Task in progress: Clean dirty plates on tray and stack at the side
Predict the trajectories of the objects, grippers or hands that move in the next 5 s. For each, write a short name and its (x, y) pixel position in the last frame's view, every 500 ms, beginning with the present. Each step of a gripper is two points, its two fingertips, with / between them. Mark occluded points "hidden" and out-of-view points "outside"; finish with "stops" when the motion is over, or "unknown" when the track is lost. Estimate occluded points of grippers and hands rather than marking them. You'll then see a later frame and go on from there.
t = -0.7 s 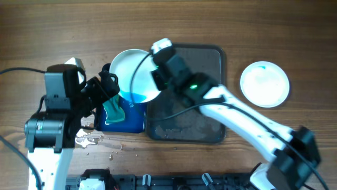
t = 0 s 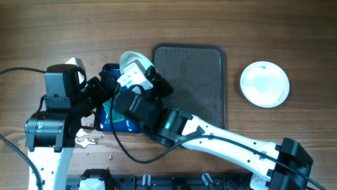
white plate: (139, 75) (140, 74) (142, 73) (139, 74) (136, 73) (182, 77) (228, 81) (265, 84) stops
robot's right gripper: (152, 67)/(152, 67) (149, 62)/(149, 62) (146, 59)/(146, 59) (142, 59)/(142, 59) (145, 58)/(146, 58) (208, 40)/(208, 41) (295, 97)/(296, 99) (254, 68)/(265, 72) (241, 98)/(266, 94) (254, 102)/(285, 103) (235, 100)/(261, 96)

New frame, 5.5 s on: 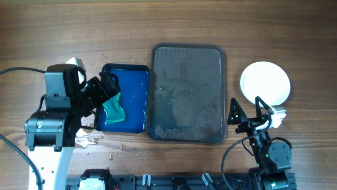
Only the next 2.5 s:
robot's left gripper: (92, 93)/(116, 78) (92, 93)/(116, 78) (78, 95)/(104, 90) (95, 100)/(118, 100) stops

